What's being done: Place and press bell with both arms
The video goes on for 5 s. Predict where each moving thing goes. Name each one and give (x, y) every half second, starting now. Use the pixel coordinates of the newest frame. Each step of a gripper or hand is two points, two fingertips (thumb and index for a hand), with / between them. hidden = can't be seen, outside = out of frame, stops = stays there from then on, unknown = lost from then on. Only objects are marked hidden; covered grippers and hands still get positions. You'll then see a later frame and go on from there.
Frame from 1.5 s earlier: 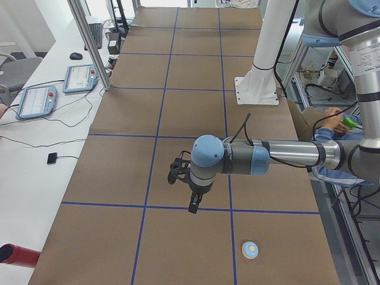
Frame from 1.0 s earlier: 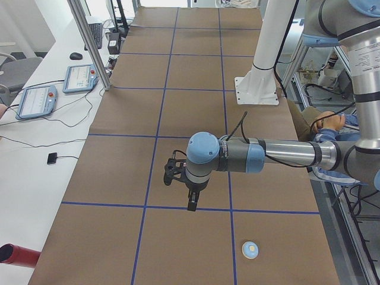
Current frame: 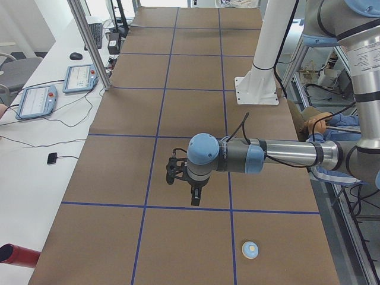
human hand on the left: (310, 123)/(303, 128) (314, 122)/(308, 125) (318, 122)/(312, 123) (320, 122)/(315, 121) (321, 122)/(315, 121) (321, 123)/(316, 121) (321, 123)/(316, 121) outside outside outside outside
human hand on the right: (327, 118)/(324, 113) (337, 123)/(333, 122) (348, 128)/(342, 131) (353, 130)/(346, 135) (352, 130)/(346, 135) (352, 130)/(345, 135) (352, 130)/(345, 135) outside outside outside outside
robot's left gripper: (195, 200)/(196, 178) (196, 197)/(199, 175) (202, 204)/(205, 186) (210, 229)/(214, 208) (229, 239)/(232, 218) (246, 258)/(247, 235) (249, 259)/(249, 236) (251, 260)/(251, 237) (252, 260)/(251, 238) (251, 263)/(250, 240) (249, 262)/(248, 240)

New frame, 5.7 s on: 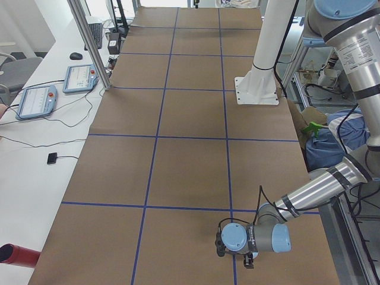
light blue bell: (250, 250) (250, 249) (244, 241) (226, 220) (207, 187) (187, 148) (183, 125) (184, 108) (184, 91) (184, 86) (183, 87)
robot's left gripper: (251, 260)/(249, 237) (252, 259)/(250, 239) (249, 255)/(248, 239) (229, 232)/(229, 217) (196, 190)/(197, 177) (181, 145)/(183, 135) (184, 108)/(185, 100) (185, 90)/(186, 83) stops

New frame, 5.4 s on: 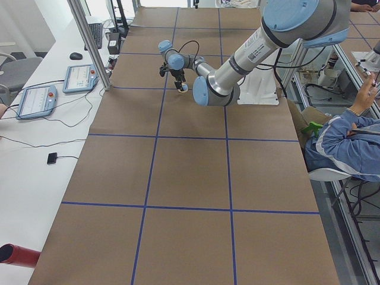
robot's left gripper: (183, 91)/(185, 83) (182, 92)/(184, 82) (189, 112)/(191, 100) (187, 125)/(190, 112) (188, 132)/(191, 118) (190, 135)/(193, 121) stops
robot's right gripper: (196, 9)/(195, 7) (193, 13)/(191, 10) (187, 27)/(187, 25) (187, 51)/(187, 50) (190, 68)/(190, 68) (189, 77)/(189, 77) (187, 81)/(187, 81) (185, 82)/(185, 82) stops

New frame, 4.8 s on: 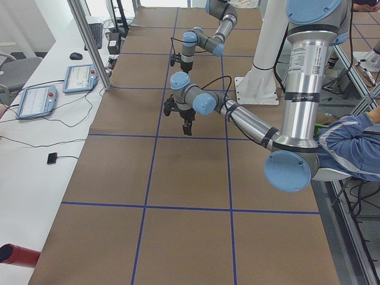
robot's left gripper: (190, 135)/(193, 121) (190, 135)/(193, 121) (190, 135)/(193, 121) (190, 134)/(193, 120) (187, 138)/(192, 124) (182, 163)/(189, 147) (182, 206)/(190, 186) (184, 213)/(191, 192) (183, 212)/(190, 191) (183, 211)/(190, 189) (180, 205)/(188, 184)
robot's right gripper: (183, 84)/(183, 84) (183, 84)/(183, 84) (182, 82)/(182, 82) (181, 61)/(181, 61) (184, 36)/(184, 36) (188, 15)/(187, 11) (191, 6)/(190, 2) (192, 6)/(191, 1) stops

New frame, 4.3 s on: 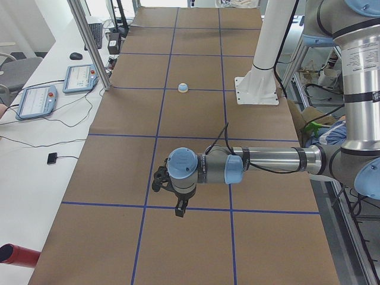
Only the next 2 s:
robot's left gripper: (183, 211)/(189, 190) (181, 207)/(188, 185) (183, 203)/(191, 182) (187, 199)/(195, 179) (186, 199)/(194, 179)

